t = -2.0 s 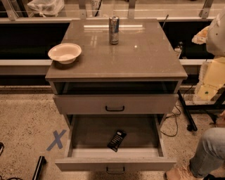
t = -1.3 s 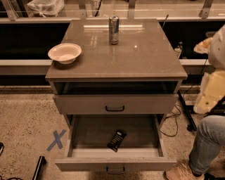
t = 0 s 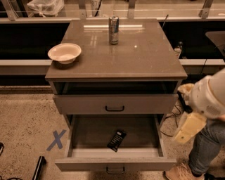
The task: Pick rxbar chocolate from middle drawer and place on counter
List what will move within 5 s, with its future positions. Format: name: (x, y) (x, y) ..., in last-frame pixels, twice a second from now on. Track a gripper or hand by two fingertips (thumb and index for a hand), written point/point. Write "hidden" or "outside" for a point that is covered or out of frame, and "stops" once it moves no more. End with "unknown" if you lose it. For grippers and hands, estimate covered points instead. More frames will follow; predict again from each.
robot gripper: (174, 142)/(178, 89) (165, 144)/(176, 95) (155, 149)/(169, 103) (145, 156)/(160, 113) (134, 163)/(151, 124) (128, 162)/(146, 124) (109, 157)/(127, 123) (110, 156)/(127, 122) (110, 154)/(128, 121) (113, 151)/(130, 120) (115, 150)/(132, 121)
human hand: outside outside outside outside (218, 117)/(220, 120) (218, 114)/(220, 118) (219, 114)/(222, 117) (217, 116)/(220, 119) (214, 118)/(218, 121) (212, 128)/(216, 131) (212, 129)/(216, 133)

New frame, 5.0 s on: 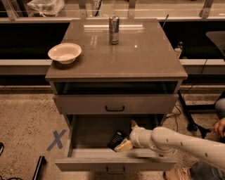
robot gripper: (115, 150)/(132, 121) (114, 149)/(130, 121) (115, 148)/(130, 121) (113, 149)/(129, 122) (113, 147)/(125, 125) (112, 145)/(121, 128) (112, 143)/(118, 130) (113, 141)/(118, 131) (115, 136)/(116, 133) (114, 135)/(115, 133) (114, 134)/(114, 133)
human hand: (212, 129)/(216, 133) (220, 118)/(222, 121) outside outside outside (216, 125)/(220, 126) (217, 126)/(220, 127) (212, 133)/(216, 135) (212, 134)/(217, 136) stops

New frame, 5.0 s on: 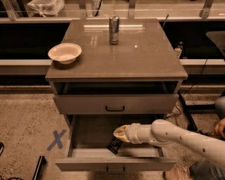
black rxbar chocolate bar: (116, 144) (116, 144) (116, 144) (116, 144) (116, 144) (116, 143) (118, 140) (118, 140) (118, 138) stops
robot gripper: (114, 134)/(114, 133) (113, 142)/(119, 127) (113, 150)/(125, 121) (113, 151)/(127, 121) (112, 151)/(128, 123) (112, 150)/(126, 126) (112, 144)/(120, 131) (112, 144)/(119, 131) (114, 140)/(118, 133) (115, 137)/(116, 134) (115, 135)/(115, 133)
human hand: (212, 134)/(218, 136) (212, 134)/(218, 136) (212, 134)/(218, 136) (212, 134)/(218, 136) (213, 134)/(218, 137) (215, 125)/(217, 126) (219, 98)/(211, 93) outside outside (219, 122)/(222, 127) (218, 126)/(222, 132)

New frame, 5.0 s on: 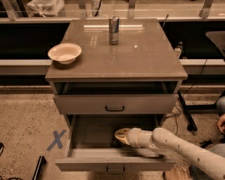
black rxbar chocolate bar: (117, 137) (117, 137) (117, 137) (117, 137) (117, 137) (117, 137) (117, 137) (117, 136) (116, 136) (116, 137) (113, 131)
robot gripper: (115, 135)/(115, 133) (114, 135)/(115, 133) (115, 137)/(117, 131) (116, 139)/(121, 128) (116, 146)/(128, 122) (116, 148)/(128, 121) (115, 147)/(126, 124) (115, 143)/(121, 127) (114, 142)/(119, 129) (114, 143)/(118, 130) (116, 139)/(118, 131)
human hand: (218, 126)/(222, 132) (221, 128)/(223, 135) (220, 127)/(222, 135) (219, 126)/(221, 133) (219, 123)/(223, 129) (218, 118)/(221, 120) (212, 106)/(216, 109) (212, 96)/(215, 101) (212, 85)/(214, 93) (211, 88)/(214, 95) (211, 89)/(215, 96)

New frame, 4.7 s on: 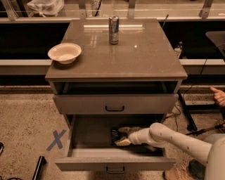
black rxbar chocolate bar: (116, 137) (112, 128) (110, 124) stops
robot gripper: (115, 143)/(118, 130) (116, 137)/(118, 132) (116, 134)/(116, 132) (113, 133)/(114, 131) (110, 138)/(117, 124) (107, 144)/(123, 118) (107, 142)/(122, 117) (106, 139)/(119, 118) (106, 135)/(115, 120) (106, 134)/(114, 120) (107, 131)/(113, 122)
human hand: (211, 88)/(214, 95) (211, 90)/(215, 97) (211, 91)/(215, 98) (211, 92)/(215, 99) (211, 93)/(215, 99) outside outside (220, 75)/(219, 82) (224, 74)/(223, 79) (220, 102)/(218, 107) (223, 63)/(219, 70)

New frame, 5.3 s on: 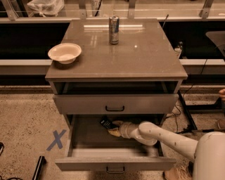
black rxbar chocolate bar: (109, 124) (108, 125) (107, 126) (109, 132) (115, 137) (116, 140) (116, 142) (121, 137) (126, 131) (133, 116) (140, 94)
robot gripper: (108, 130)/(112, 122) (107, 131)/(112, 122) (106, 131)/(110, 122) (110, 137)/(112, 127) (117, 143)/(118, 132) (121, 147)/(120, 134) (121, 149)/(120, 135) (127, 144)/(125, 130) (133, 139)/(130, 124) (142, 123)/(139, 108) (149, 99)/(146, 84)
human hand: (219, 92)/(220, 96) (215, 94)/(216, 98) outside outside outside (216, 119)/(219, 123) (215, 119)/(221, 127) outside outside (218, 123)/(222, 127) (218, 115)/(223, 117)

